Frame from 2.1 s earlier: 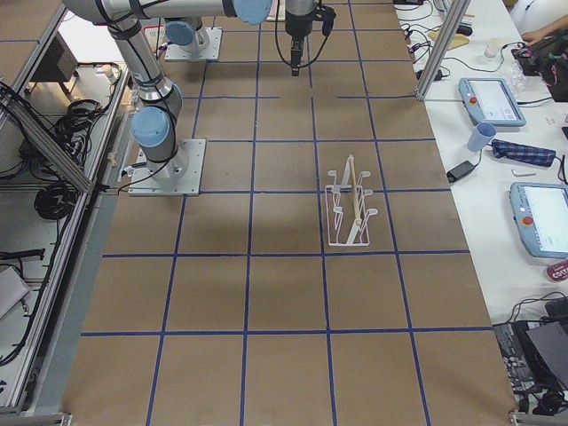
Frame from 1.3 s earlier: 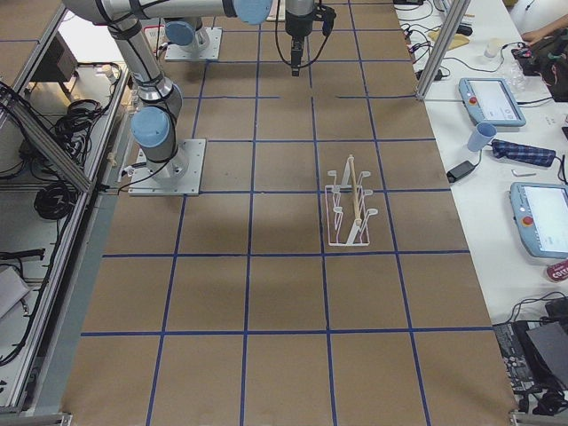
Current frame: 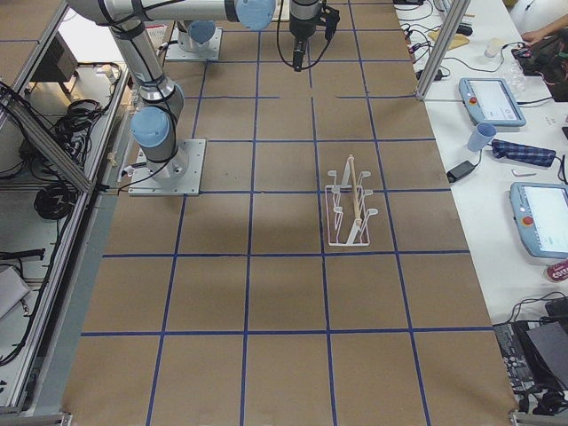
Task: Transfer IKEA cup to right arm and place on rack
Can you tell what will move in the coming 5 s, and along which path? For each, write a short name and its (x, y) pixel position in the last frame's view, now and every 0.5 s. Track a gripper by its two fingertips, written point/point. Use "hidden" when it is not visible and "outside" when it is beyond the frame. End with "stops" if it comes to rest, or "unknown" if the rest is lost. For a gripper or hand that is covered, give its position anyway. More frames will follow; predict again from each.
robot's right gripper: (303, 47)/(298, 69) (311, 21)/(304, 47) outside/(309, 26) outside/(311, 16) outside/(306, 17) outside/(305, 17) outside/(304, 19) outside/(304, 19) outside/(307, 19) stops

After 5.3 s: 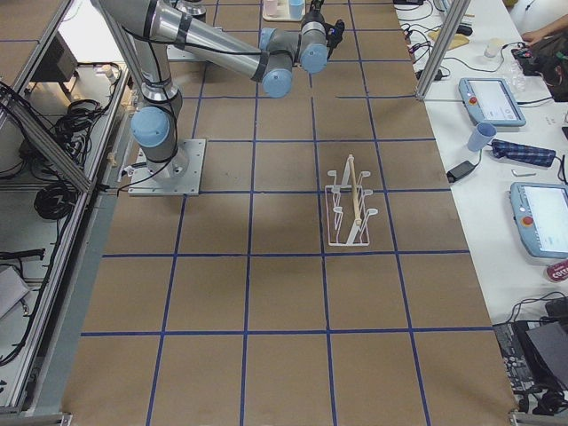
pale grey cup: hidden hidden hidden hidden hidden hidden hidden hidden (321, 25) (320, 57) (319, 83)
robot's left gripper: outside outside outside outside outside (305, 0)/outside outside outside outside outside outside
robot's right gripper: outside/(308, 16) outside/(307, 9) outside/(307, 7) outside/(304, 4) outside/(304, 2) outside/(305, 1) outside/(307, 0) outside/(315, 8) (321, 17)/(315, 37) (316, 49)/(311, 68) (316, 78)/(314, 95)

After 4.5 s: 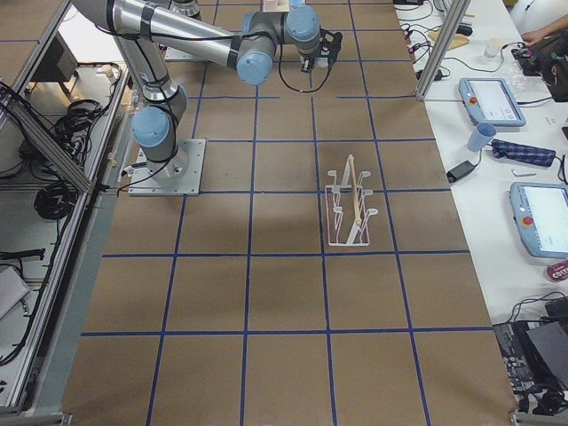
pale grey cup: (320, 56) (319, 81) (321, 111) (325, 142) (328, 156) (332, 161) (336, 166) (335, 169) (333, 171) (331, 173) (332, 177)
robot's right gripper: (316, 47)/(311, 66) (316, 76)/(314, 94) (321, 101)/(319, 118) (323, 138)/(318, 152) (325, 152)/(319, 167) (333, 161)/(327, 175) (335, 162)/(329, 176) (329, 165)/(324, 179) stops

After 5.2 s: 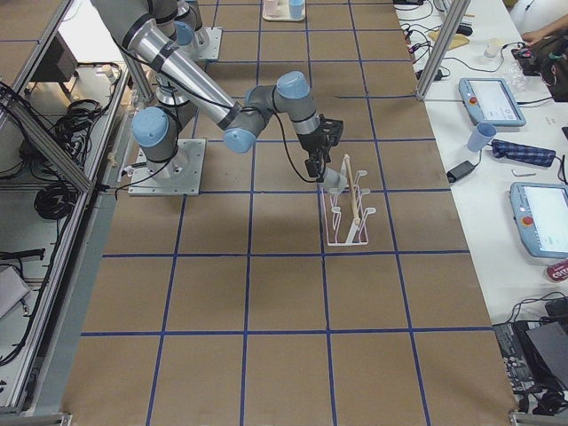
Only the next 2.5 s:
robot's right gripper: (329, 163)/(322, 182) (330, 151)/(322, 170) (313, 120)/(305, 140) (302, 89)/(297, 110) (290, 63)/(286, 80) (283, 58)/(280, 75)

